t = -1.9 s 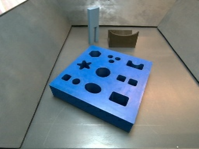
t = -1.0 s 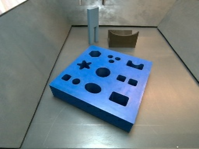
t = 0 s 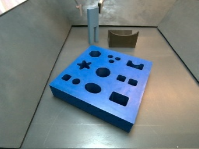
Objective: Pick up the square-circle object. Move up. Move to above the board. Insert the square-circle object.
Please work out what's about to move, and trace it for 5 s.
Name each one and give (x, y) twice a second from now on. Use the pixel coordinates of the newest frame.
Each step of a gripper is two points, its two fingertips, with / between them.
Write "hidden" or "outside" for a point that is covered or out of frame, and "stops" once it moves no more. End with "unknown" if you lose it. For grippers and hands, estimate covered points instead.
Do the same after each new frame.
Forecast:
light blue square-circle peg: (93, 25) (93, 25) (93, 25) (92, 24) (93, 25) (92, 20) (91, 10) (88, 2) (89, 0) (91, 0) (95, 0)
gripper: (99, 14)/(83, 16) (103, 16)/(87, 18) (98, 19)/(91, 20) (97, 18)/(89, 19) (98, 19)/(90, 20) (98, 12)/(90, 13) (97, 2)/(89, 4) outside outside outside outside

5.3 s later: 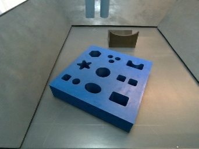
light blue square-circle peg: (98, 0) (98, 0) (87, 13) (74, 26) (64, 35) (61, 44) (63, 46) (65, 50) (65, 52) (66, 51) (67, 51)
gripper: outside outside outside (78, 23)/(63, 18) (71, 34)/(56, 29) (69, 41)/(54, 36) (71, 43)/(57, 37) (73, 47)/(59, 41) (73, 49)/(59, 44) (76, 47)/(63, 42) (75, 48)/(63, 42)

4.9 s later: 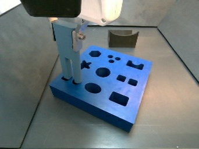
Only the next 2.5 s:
light blue square-circle peg: (68, 50) (63, 52) (67, 56) (66, 62) (66, 68) (66, 70)
gripper: (75, 48)/(63, 42) (70, 48)/(58, 42) (74, 52)/(62, 46) (72, 62)/(61, 55) (71, 68)/(61, 62) (72, 70)/(61, 64)

